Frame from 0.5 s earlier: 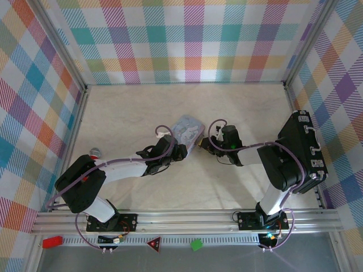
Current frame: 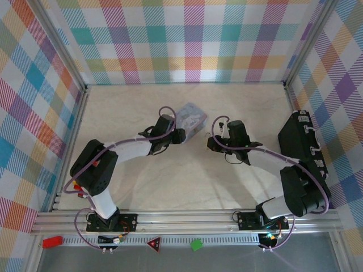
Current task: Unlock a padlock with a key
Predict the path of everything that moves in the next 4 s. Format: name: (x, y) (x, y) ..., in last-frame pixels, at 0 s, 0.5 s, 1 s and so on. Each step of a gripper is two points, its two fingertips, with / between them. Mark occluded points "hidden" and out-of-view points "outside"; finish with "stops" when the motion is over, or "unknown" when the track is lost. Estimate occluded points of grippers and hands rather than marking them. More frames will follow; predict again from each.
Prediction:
light blue tin box: (188, 122) (186, 120) (184, 118) stops
small black padlock: (209, 142) (204, 153) (200, 165) (196, 174) stops
small key on ring: (208, 135) (202, 147) (195, 158) (190, 167) hidden (194, 168) stops
robot's left gripper: (174, 133)/(182, 133) (156, 125)/(167, 125) (125, 143)/(140, 142) (119, 149)/(136, 147) (118, 149)/(136, 147) (103, 143)/(125, 136) (104, 137)/(125, 133) (109, 136)/(128, 133) (111, 134)/(130, 132)
robot's right gripper: (208, 141)/(210, 141) (208, 154)/(210, 154) (199, 166)/(200, 165) (195, 172)/(197, 171) (197, 171)/(205, 167) (208, 144)/(228, 136) (236, 132)/(257, 130) (238, 135)/(257, 133) (239, 131)/(257, 130)

